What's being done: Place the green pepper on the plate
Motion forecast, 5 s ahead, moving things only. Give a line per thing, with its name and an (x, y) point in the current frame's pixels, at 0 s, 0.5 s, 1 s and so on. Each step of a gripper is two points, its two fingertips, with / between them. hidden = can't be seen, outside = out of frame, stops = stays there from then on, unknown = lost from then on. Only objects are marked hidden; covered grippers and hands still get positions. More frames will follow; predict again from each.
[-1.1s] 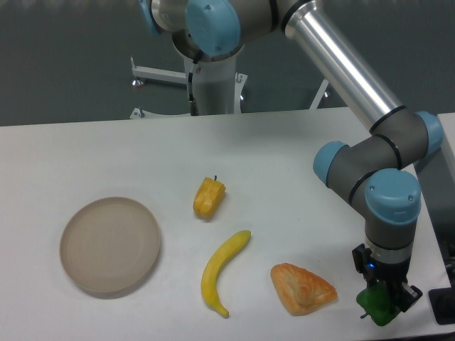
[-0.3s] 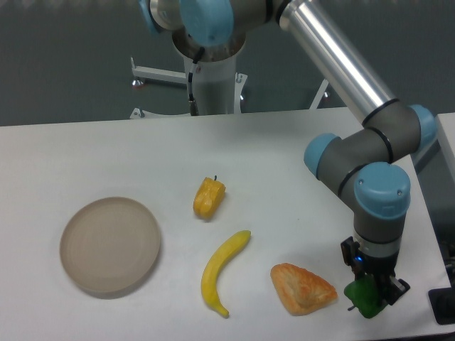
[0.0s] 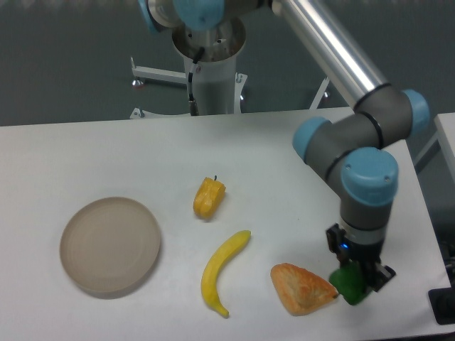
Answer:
green pepper: (350, 283) (279, 254) (188, 229) (142, 229) (117, 235) (110, 238) (105, 239) (103, 240) (103, 240) (107, 238) (107, 238)
gripper: (363, 285)/(352, 275) (292, 254)/(281, 245) (197, 226)/(185, 221) (150, 223)/(137, 219) (127, 234)/(114, 230) (119, 237)/(108, 232) (114, 239)/(102, 232) (114, 240)/(102, 232) (120, 242)/(95, 227) (143, 242)/(108, 224) (210, 251)/(170, 236)

